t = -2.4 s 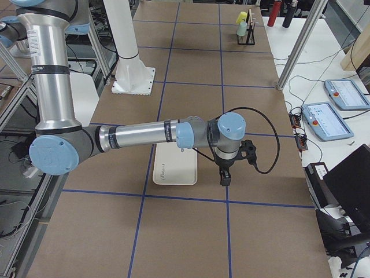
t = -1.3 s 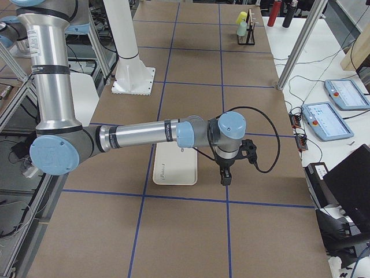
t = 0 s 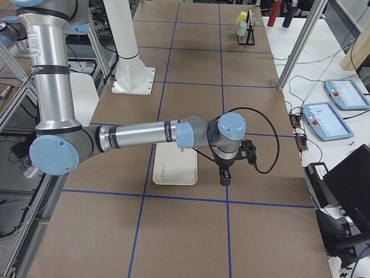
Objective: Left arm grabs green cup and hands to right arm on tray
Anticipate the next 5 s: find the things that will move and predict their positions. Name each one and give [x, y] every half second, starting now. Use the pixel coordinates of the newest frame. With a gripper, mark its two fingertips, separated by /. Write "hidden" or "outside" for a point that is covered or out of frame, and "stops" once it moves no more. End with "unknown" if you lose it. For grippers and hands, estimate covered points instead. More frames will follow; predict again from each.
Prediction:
robot's left gripper: [230, 1]/[229, 6] [233, 10]/[234, 15] [233, 17]/[236, 23] [237, 19]/[240, 26] [240, 18]/[243, 26] [239, 23]/[241, 31] stops

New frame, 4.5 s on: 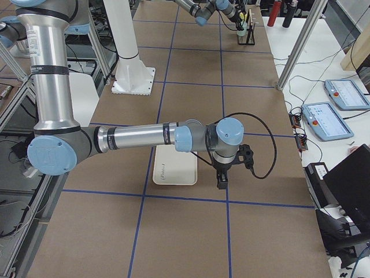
pale green cup: [242, 29] [242, 29] [242, 28] [244, 26] [245, 26] [245, 23] [245, 19] [245, 17] [243, 20] [242, 23] [237, 29]
robot's left gripper: [239, 23]/[241, 32] [239, 24]/[241, 32] [239, 24]/[241, 31] [241, 23]/[243, 30] [242, 23]/[243, 29] [241, 22]/[242, 27] [242, 17]/[244, 22] [241, 12]/[242, 17] [241, 10]/[243, 14] [237, 22]/[241, 24] [230, 34]/[235, 34]
robot's right gripper: [216, 166]/[220, 186] [216, 166]/[220, 186] [216, 167]/[219, 186] [216, 167]/[219, 187] [215, 168]/[218, 187] [214, 168]/[217, 188] [213, 168]/[216, 188] [213, 168]/[216, 188] [216, 165]/[220, 184] [219, 156]/[225, 174] [225, 137]/[231, 155]

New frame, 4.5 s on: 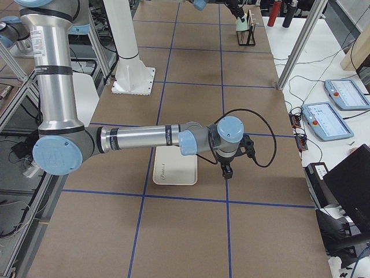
pale green cup: [242, 23] [238, 29] [233, 36] [230, 40] [227, 44] [223, 46] [218, 47] [209, 43] [204, 40] [199, 38] [197, 36]
robot's left gripper: [237, 22]/[241, 24] [230, 34]/[235, 34] [228, 36]/[233, 35] [225, 41]/[231, 40] [222, 44]/[229, 42] [218, 47]/[225, 44] [212, 48]/[220, 43] [205, 43]/[213, 37] [194, 42]/[202, 38] [192, 39]/[201, 35] [192, 37]/[201, 33]
robot's right gripper: [219, 156]/[225, 174] [225, 137]/[231, 156] [232, 121]/[234, 139] [233, 101]/[231, 119] [224, 84]/[222, 101] [216, 67]/[214, 83] [212, 48]/[212, 65] [207, 39]/[207, 55] [206, 33]/[207, 49] [204, 30]/[205, 47] [202, 28]/[203, 44]

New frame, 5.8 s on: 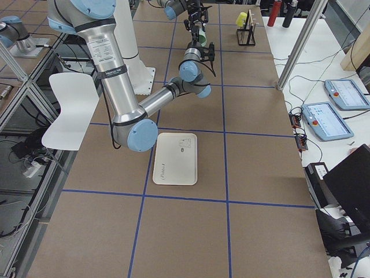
pale green cup: [201, 38] [201, 38] [200, 39] [199, 40] [198, 41] [197, 41] [197, 41] [197, 41] [198, 42] [199, 44] [200, 47]
robot's left gripper: [193, 38]/[203, 33] [194, 40]/[204, 36] [194, 41]/[203, 36] [193, 42]/[202, 37] [191, 44]/[200, 40] [190, 45]/[200, 41] [190, 45]/[200, 40] [190, 45]/[200, 40] [190, 45]/[200, 40] [188, 44]/[201, 38] [188, 44]/[201, 38]
robot's right gripper: [198, 28]/[199, 45] [197, 29]/[198, 45] [197, 29]/[198, 45] [197, 29]/[198, 45] [198, 29]/[198, 45] [198, 30]/[198, 44] [198, 33]/[199, 43] [198, 35]/[198, 42] [197, 38]/[197, 40] stops

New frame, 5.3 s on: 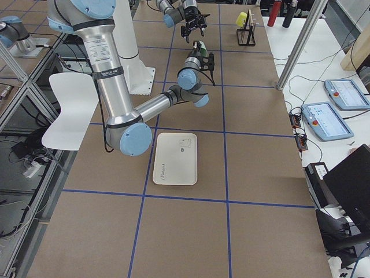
pale green cup: [201, 49] [215, 68] [230, 87] [242, 104] [238, 117] [235, 130] [223, 138] [208, 143] [193, 148] [187, 147] [184, 149]
robot's left gripper: [188, 44]/[201, 38] [191, 45]/[203, 38] [201, 44]/[209, 35] [209, 42]/[213, 35] [216, 38]/[219, 34] [219, 29]/[222, 26] [223, 21]/[224, 20] stops
robot's right gripper: [200, 45]/[200, 46] [214, 60]/[214, 61] [230, 80]/[230, 80] [241, 99]/[242, 99] [240, 123]/[241, 123] [238, 127]/[238, 128] [215, 137]/[215, 138] [198, 141]/[198, 142] [191, 141]/[191, 141] [184, 140]/[185, 140] [180, 142]/[181, 143]

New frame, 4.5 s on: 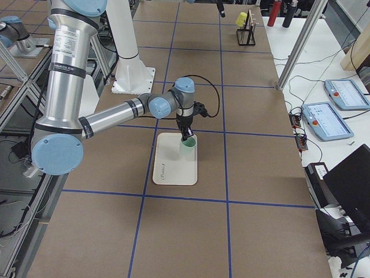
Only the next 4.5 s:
pale green cup: [187, 147] [184, 149] [181, 150] [177, 149] [177, 149] [177, 149] [177, 149] hidden hidden hidden
robot's left gripper: [221, 19]/[222, 19] [220, 19]/[222, 20] [220, 19]/[222, 20] [220, 19]/[222, 20] [220, 20]/[222, 21] [221, 17]/[222, 19] [221, 7]/[219, 12] outside/[211, 5] outside outside
robot's right gripper: [185, 140]/[185, 140] [180, 142]/[181, 143] [178, 145]/[179, 145] [176, 140]/[181, 146] [176, 129]/[184, 141] [185, 126]/[192, 138] [202, 140]/[210, 154] [206, 153]/[214, 170] [202, 167]/[208, 185] [197, 173]/[201, 193]

